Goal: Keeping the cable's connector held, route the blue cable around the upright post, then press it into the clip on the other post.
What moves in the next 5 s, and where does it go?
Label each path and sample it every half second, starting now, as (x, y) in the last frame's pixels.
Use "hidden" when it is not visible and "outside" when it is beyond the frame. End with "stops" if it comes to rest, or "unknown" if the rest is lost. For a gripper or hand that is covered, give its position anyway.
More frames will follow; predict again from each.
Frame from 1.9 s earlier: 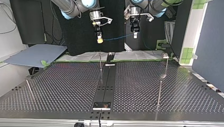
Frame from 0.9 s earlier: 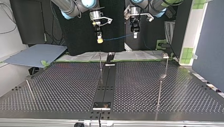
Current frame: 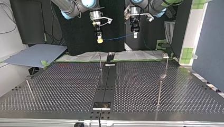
blue cable with connector: (131, 35) (131, 35) (131, 35) (131, 35) (131, 35) (131, 34) (132, 34) (132, 33) (132, 33) (133, 34) (135, 38)
robot's left gripper: (135, 37) (135, 37) (135, 37) (135, 37) (135, 37) (135, 37) (135, 35) (135, 35) (135, 35) (136, 36) (141, 38)
robot's right gripper: (100, 40) (100, 40) (100, 40) (100, 40) (100, 40) (100, 40) (101, 38) (101, 36) (101, 36) (101, 37) (103, 44)

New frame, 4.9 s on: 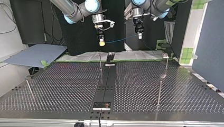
blue cable with connector: (135, 36) (138, 45) (144, 53) (152, 62) (156, 71) (157, 80) (158, 89) (159, 92) (158, 91) (156, 91) (154, 90)
robot's left gripper: (140, 37) (145, 46) (152, 56) (168, 66) (185, 79) (187, 91) (185, 103) (184, 103) (179, 100) (174, 97) (165, 92)
robot's right gripper: (102, 43) (106, 51) (106, 61) (109, 66) (110, 76) (112, 85) (113, 89) (115, 89) (112, 88) (113, 82) (114, 76)

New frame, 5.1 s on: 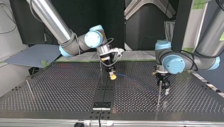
blue cable with connector: (153, 89) (151, 86) (148, 83) (145, 80) (144, 78) (142, 77) (141, 76) (140, 75) stops
robot's left gripper: (164, 91) (160, 87) stops
robot's right gripper: (114, 75) (111, 68) (110, 62) (109, 56) (108, 54) (107, 51) (105, 48) (102, 45) (99, 43) (98, 43) (95, 45)

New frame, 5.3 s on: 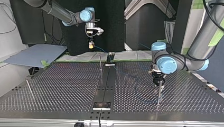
robot's left gripper: (159, 87) (158, 87) (155, 86) (156, 86) (158, 86) (160, 86) (160, 85) (160, 85) (160, 82) (162, 79) (165, 80)
robot's right gripper: (92, 46) (89, 39) stops

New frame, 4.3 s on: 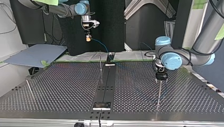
robot's left gripper: (161, 82) (163, 79) (168, 81) (165, 77) (163, 75) (165, 75) (165, 73) (171, 67) (179, 73) (172, 78) (171, 83)

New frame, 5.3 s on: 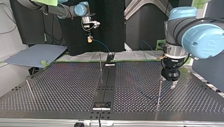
robot's left gripper: (169, 83) (169, 82) (168, 81) (162, 80) (147, 81) (135, 81) (135, 81) (139, 83) (139, 83) (139, 83) (139, 79)

